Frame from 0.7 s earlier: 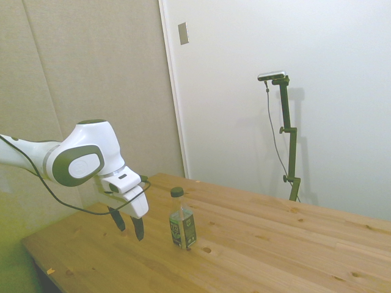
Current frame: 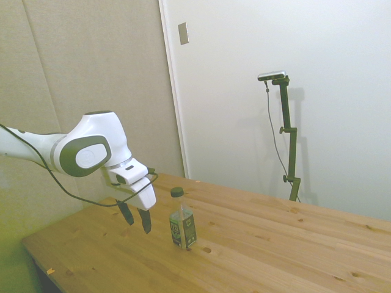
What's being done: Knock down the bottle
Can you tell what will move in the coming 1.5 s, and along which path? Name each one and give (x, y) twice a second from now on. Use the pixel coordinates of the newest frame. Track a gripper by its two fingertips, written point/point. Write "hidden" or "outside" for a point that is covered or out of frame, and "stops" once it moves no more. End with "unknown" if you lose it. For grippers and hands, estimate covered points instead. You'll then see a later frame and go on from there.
gripper: (149, 227)/(133, 219) (159, 219)/(149, 214) (166, 206)/(164, 205) (177, 198)/(177, 198)

